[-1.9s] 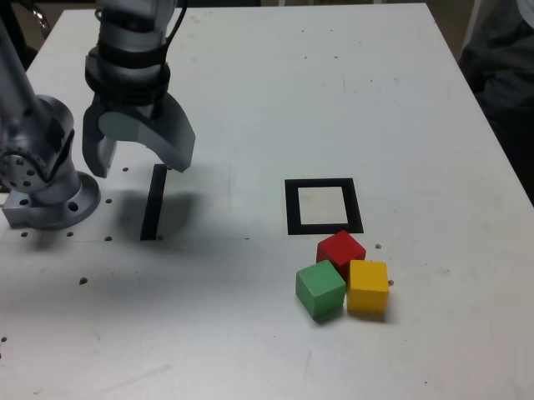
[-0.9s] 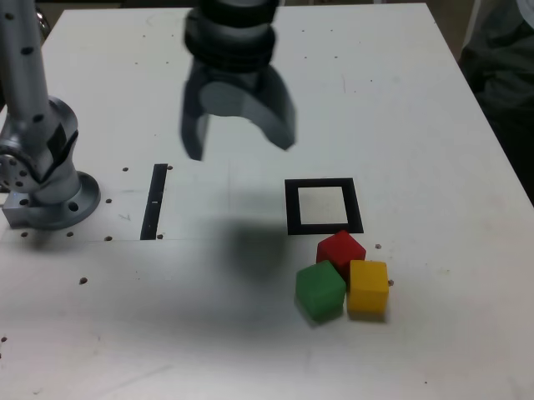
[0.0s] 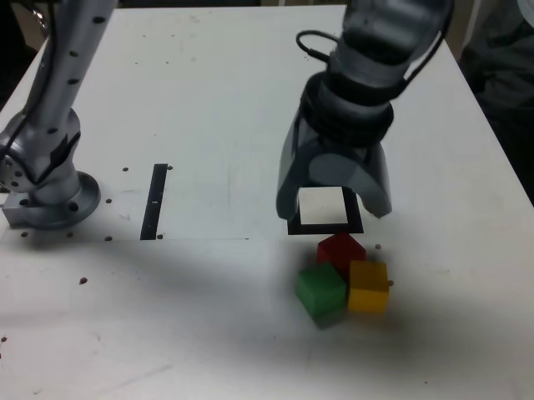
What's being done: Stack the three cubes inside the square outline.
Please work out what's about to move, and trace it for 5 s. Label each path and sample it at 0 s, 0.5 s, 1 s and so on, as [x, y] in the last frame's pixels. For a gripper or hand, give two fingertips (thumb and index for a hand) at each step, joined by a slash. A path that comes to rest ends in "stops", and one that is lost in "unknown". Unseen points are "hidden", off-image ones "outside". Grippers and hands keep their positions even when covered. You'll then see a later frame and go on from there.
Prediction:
red cube: [341, 255] [341, 255] [341, 255] [340, 255] [332, 253] [326, 250] [323, 245] [320, 240] [318, 237] stops
gripper: [367, 226]/[289, 203] [377, 257]/[304, 232] [370, 262]/[306, 239] [351, 262]/[305, 246] [335, 256]/[306, 246] [333, 244]/[308, 236] [326, 209]/[300, 201] [371, 197]/[294, 177] [375, 221]/[300, 198] [359, 247]/[293, 224] [316, 254]/[290, 245]

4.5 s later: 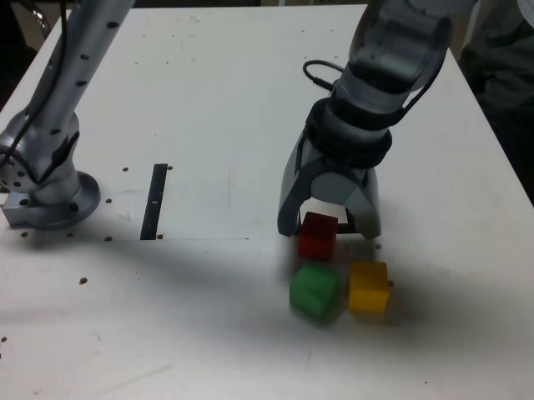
red cube: [318, 237] [318, 237] [316, 232] [316, 226] [319, 217] [321, 207] [324, 199] stops
gripper: [359, 247]/[293, 224] [316, 254]/[290, 245] [308, 252]/[293, 246] [313, 233]/[298, 229] [316, 198]/[301, 194] [325, 213]/[304, 208] [364, 223]/[297, 205] [375, 185]/[302, 170] [439, 218]/[354, 186] [432, 255]/[362, 200] [410, 285]/[352, 220]

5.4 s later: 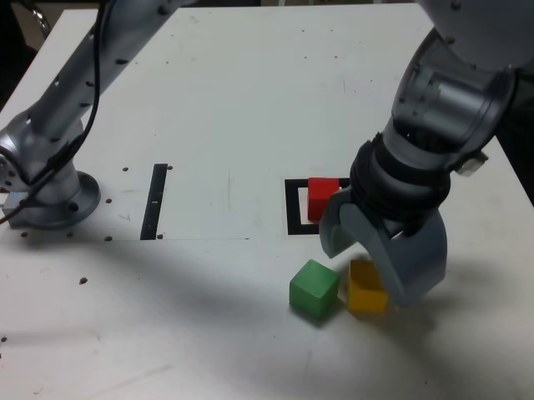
yellow cube: [368, 287] [366, 286] [364, 285] [361, 280] [352, 273] [352, 273] [352, 273] [352, 274] [353, 276] stops
gripper: [404, 315]/[348, 251] [389, 312]/[347, 267] [368, 296]/[350, 278] [364, 288]/[347, 270] [370, 241]/[347, 220] [412, 268]/[344, 208] [400, 301]/[344, 229] [396, 307]/[349, 232] [395, 321]/[348, 248] [384, 312]/[348, 264] [357, 286]/[345, 271]

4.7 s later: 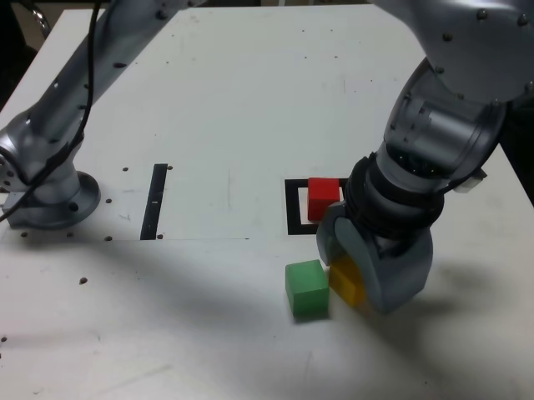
yellow cube: [353, 278] [352, 279] [350, 273] [348, 170] [329, 152] [327, 163] [325, 172] [324, 177] stops
gripper: [371, 297]/[347, 266] [357, 287]/[346, 273] [357, 280]/[346, 266] [356, 178]/[339, 170] [326, 161]/[310, 157] [323, 172]/[307, 168] [338, 187]/[306, 178] [366, 197]/[298, 176] [374, 166]/[301, 147] [369, 172]/[286, 145] [355, 245]/[266, 216]

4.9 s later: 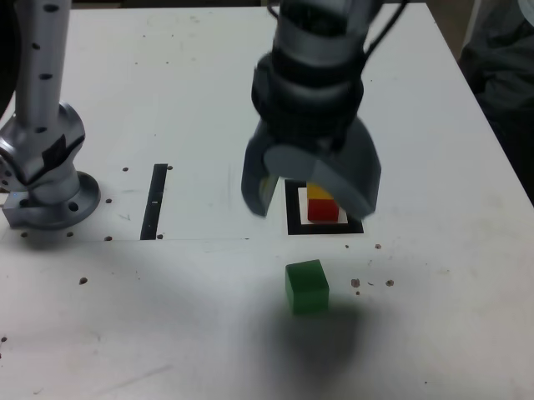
green cube: [307, 288] [307, 288] [307, 288] [307, 288] [312, 290] [304, 276] [294, 248] [296, 179] [313, 150] [320, 147] [325, 151]
gripper: [359, 224]/[269, 197] [346, 290]/[263, 254] [351, 303]/[270, 277] [329, 305]/[273, 288] [308, 304]/[287, 298] [308, 304]/[288, 298] [297, 268]/[275, 261] [296, 179]/[273, 175] [324, 164]/[302, 161] [321, 162]/[301, 157] [378, 171]/[302, 153]

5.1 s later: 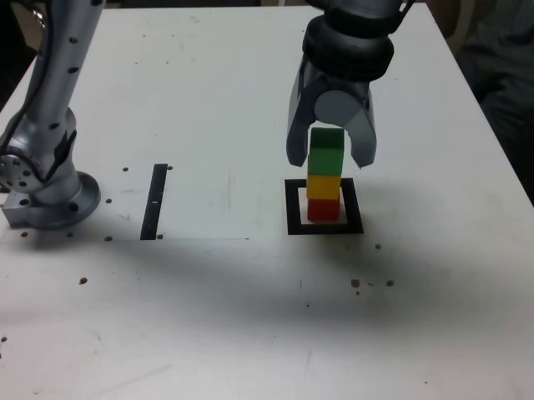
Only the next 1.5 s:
human hand: outside outside [459, 25]/[450, 18] [479, 15]/[480, 21]
gripper: [378, 171]/[301, 153] [371, 142]/[291, 128] [279, 129]/[199, 115] [218, 173]/[142, 159]

